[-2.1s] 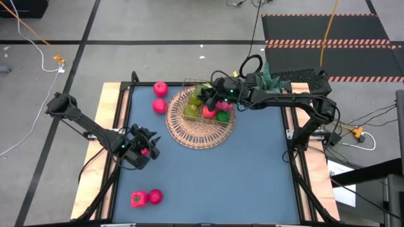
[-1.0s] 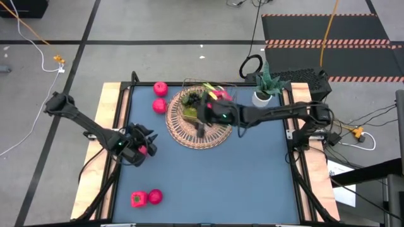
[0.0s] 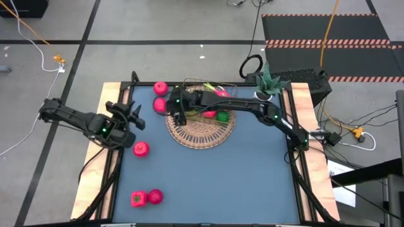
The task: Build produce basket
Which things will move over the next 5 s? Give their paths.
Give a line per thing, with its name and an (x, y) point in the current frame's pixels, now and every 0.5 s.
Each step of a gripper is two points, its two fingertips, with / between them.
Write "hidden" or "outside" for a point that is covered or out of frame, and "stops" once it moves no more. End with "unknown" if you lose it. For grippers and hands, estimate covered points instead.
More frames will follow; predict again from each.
red apple: (160, 89) (160, 89) (160, 89) (160, 88) (162, 88) (157, 86) (166, 85) (184, 86) (199, 86) stops
robot's left gripper: (135, 101)/(141, 104) (140, 87)/(152, 91) (156, 81)/(165, 84) (153, 82)/(165, 86) (157, 85)/(168, 89) (154, 86)/(164, 90) (166, 74)/(174, 82) (189, 76)/(196, 86) (192, 77)/(199, 88) (179, 91)/(185, 102) (171, 119)/(175, 129)
robot's right gripper: (170, 114)/(170, 99) (185, 100)/(187, 84) (202, 100)/(204, 84) (202, 97)/(206, 81) (202, 97)/(206, 81) (202, 97)/(206, 82) (202, 96)/(207, 80) (202, 97)/(206, 81) (202, 100)/(205, 83) (201, 107)/(204, 90) (202, 132)/(203, 111)

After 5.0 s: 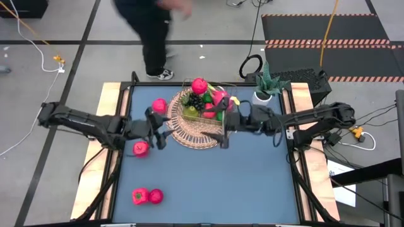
dark red round fruit: (156, 196) (156, 196) (156, 196) (156, 196) (159, 191) (174, 161) (198, 116) (208, 105) (211, 108) stops
robot's left gripper: (171, 119)/(175, 129) (151, 133)/(156, 140) (147, 123)/(151, 128) (148, 120)/(152, 124) (148, 120)/(152, 124) (146, 125)/(150, 129) (145, 122)/(150, 125) (148, 107)/(156, 112) (151, 94)/(162, 102) (156, 98)/(166, 106) (158, 101)/(167, 107)
robot's right gripper: (202, 132)/(203, 111) (180, 144)/(182, 126) (161, 183)/(156, 167) (158, 205)/(151, 190) (158, 201)/(153, 190) (174, 171)/(170, 159) (197, 107)/(202, 96) (204, 104)/(211, 90) (205, 104)/(213, 90) (203, 106)/(211, 93) (203, 108)/(211, 95)

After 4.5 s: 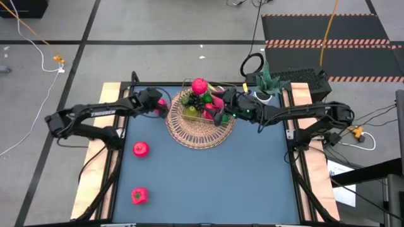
red apple: (160, 106) (159, 105) (156, 104) (164, 110) (174, 119) (182, 121) (186, 122) (188, 126) (190, 127) (192, 125) (203, 105)
robot's left gripper: (156, 98)/(166, 106) (158, 101)/(167, 107) (155, 101)/(163, 108) (165, 99)/(169, 108) (177, 113)/(175, 126) (188, 114)/(186, 127) (189, 116)/(187, 129) (190, 120)/(189, 133) (194, 122)/(192, 134) (191, 118)/(189, 133) (173, 103)/(178, 116)
robot's right gripper: (203, 106)/(211, 93) (203, 108)/(211, 95) (203, 109)/(211, 96) (197, 122)/(200, 107) (191, 141)/(192, 121) (190, 139)/(194, 119) (190, 136)/(196, 116) (188, 135)/(194, 116) (188, 137)/(193, 117) (188, 134)/(193, 116) (198, 106)/(209, 93)

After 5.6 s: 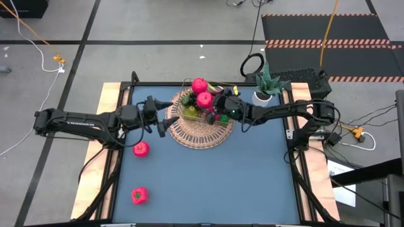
red apple: (205, 100) (207, 99) (205, 102) (207, 102) (203, 110) stops
robot's left gripper: (173, 104)/(179, 117) (174, 106)/(179, 119) (174, 106)/(179, 119) (174, 106)/(179, 119) (179, 106)/(184, 119) (190, 111)/(193, 125) (200, 111)/(202, 117) (198, 104)/(200, 109) (191, 97)/(194, 102) (170, 100)/(174, 106) (161, 98)/(165, 103)
robot's right gripper: (199, 106)/(208, 93) (202, 102)/(212, 90) (199, 108)/(208, 94) (201, 106)/(211, 93) (199, 118)/(204, 101) (199, 121)/(203, 103) (198, 121)/(203, 104) (199, 117)/(205, 100) (199, 115)/(206, 98) (196, 126)/(200, 108) (194, 126)/(199, 108)

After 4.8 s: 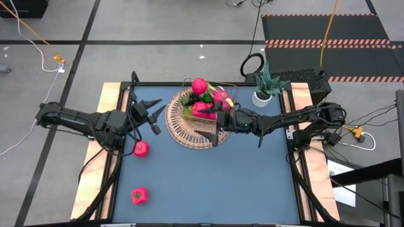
red apple: (141, 149) (141, 149) (141, 149) (141, 149) (141, 149) (140, 148) (143, 144) (145, 147) (145, 148) (139, 158) (133, 172)
robot's left gripper: (162, 99)/(166, 105) (161, 98)/(165, 103) (161, 101)/(165, 106) (154, 104)/(158, 108) (151, 105)/(155, 109) (153, 103)/(156, 108) (151, 105)/(155, 109) (143, 119)/(147, 123) (161, 135)/(164, 141) (152, 144)/(156, 149) (168, 152)/(169, 158)
robot's right gripper: (195, 131)/(198, 112) (186, 132)/(190, 114) (162, 139)/(165, 121) (142, 159)/(140, 142) (143, 152)/(143, 136) (146, 153)/(147, 141) (151, 148)/(151, 145) (173, 160)/(173, 159) (194, 151)/(194, 151) (202, 149)/(202, 149) (202, 147)/(202, 147)

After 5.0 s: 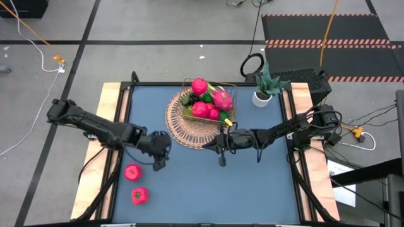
robot's left gripper: (168, 152)/(169, 158) (146, 197)/(144, 202) (136, 199)/(135, 201) (134, 197)/(136, 203) (126, 196)/(129, 202) (136, 193)/(138, 197) (133, 195)/(135, 200) (136, 193)/(138, 197) stops

